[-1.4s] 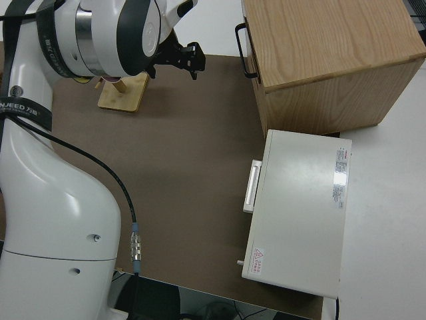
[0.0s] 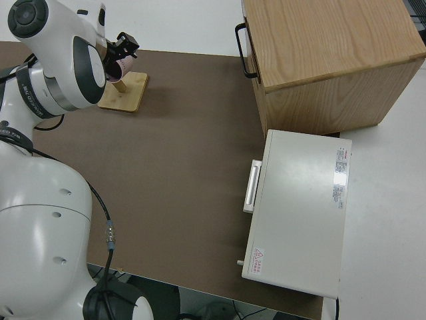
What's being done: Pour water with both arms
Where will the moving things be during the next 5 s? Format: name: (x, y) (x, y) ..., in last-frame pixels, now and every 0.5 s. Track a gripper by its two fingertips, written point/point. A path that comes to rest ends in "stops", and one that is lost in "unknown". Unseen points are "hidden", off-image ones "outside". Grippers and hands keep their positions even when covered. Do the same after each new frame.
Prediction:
robot's right gripper: (133, 57)/(108, 77) (127, 57)/(107, 80) (130, 52)/(112, 75) (129, 50)/(110, 72) (128, 53)/(112, 71) (128, 57)/(118, 68) (123, 58)/(116, 67) (123, 60)/(122, 61) (124, 60)/(122, 61) (125, 60)/(124, 61) (126, 57)/(125, 59)

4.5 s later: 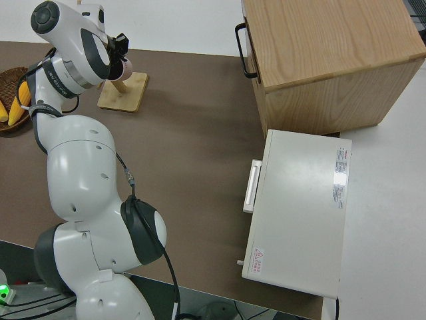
pink mug: (116, 67) (118, 65) (121, 63) (131, 59) (147, 56) (147, 64) (128, 86) (110, 107) (77, 112) (56, 118) (40, 126)
robot's right gripper: (125, 60)/(124, 61) (126, 57)/(125, 58) (129, 53)/(128, 54) (135, 50)/(134, 52) (151, 47)/(150, 48) (171, 49)/(170, 50) (167, 84)/(166, 85) (130, 110)/(128, 110) (78, 116)/(76, 115) (49, 125)/(47, 124) (39, 141)/(38, 140)

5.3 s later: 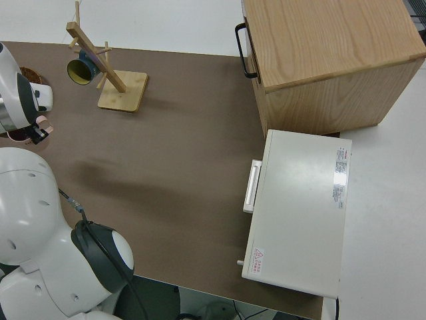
pink mug: (29, 131) (33, 146) (34, 148) hidden hidden hidden (35, 149) hidden hidden hidden hidden
robot's right gripper: (34, 149)/(33, 149) (37, 156)/(36, 155) (38, 156)/(35, 154) (43, 157)/(25, 141) (74, 130)/(49, 124) (163, 98)/(133, 109) (207, 87)/(172, 95) (211, 87)/(174, 89) (206, 85)/(169, 88) stops

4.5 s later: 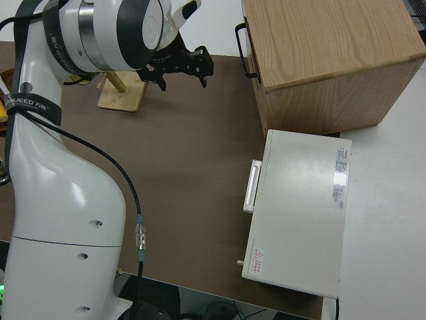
robot's left gripper: outside outside (1, 169)/outside (1, 170)/outside (3, 170)/outside (0, 172)/outside (0, 172)/outside (0, 172)/outside (0, 172)/outside outside (4, 167)/outside

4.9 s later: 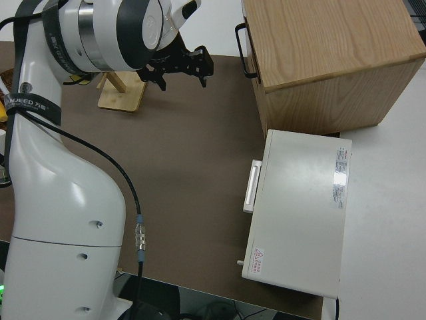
robot's left gripper: (3, 167)/outside (1, 170)/outside outside outside outside outside outside outside outside outside outside

